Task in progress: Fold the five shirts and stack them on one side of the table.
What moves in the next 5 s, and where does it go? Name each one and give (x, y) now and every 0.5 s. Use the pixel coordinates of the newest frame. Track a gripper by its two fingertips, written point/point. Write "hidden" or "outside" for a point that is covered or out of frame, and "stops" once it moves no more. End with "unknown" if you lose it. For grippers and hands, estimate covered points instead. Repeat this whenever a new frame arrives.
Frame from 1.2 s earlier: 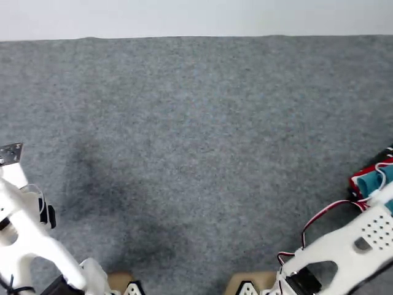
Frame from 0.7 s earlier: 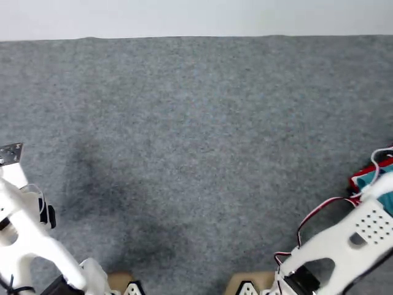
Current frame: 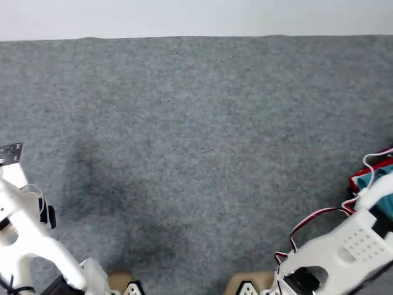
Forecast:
left gripper: (53, 227)/(45, 222) (53, 227)/(45, 222) (53, 227)/(45, 222) (59, 216)/(49, 212) (82, 193)/(69, 196) (115, 178)/(93, 185) (136, 183)/(117, 188) (140, 198)/(131, 197) stops
right gripper: outside outside outside outside (311, 190)/(329, 196) (296, 197)/(313, 203) (286, 208)/(299, 210) (292, 217)/(299, 215) stops

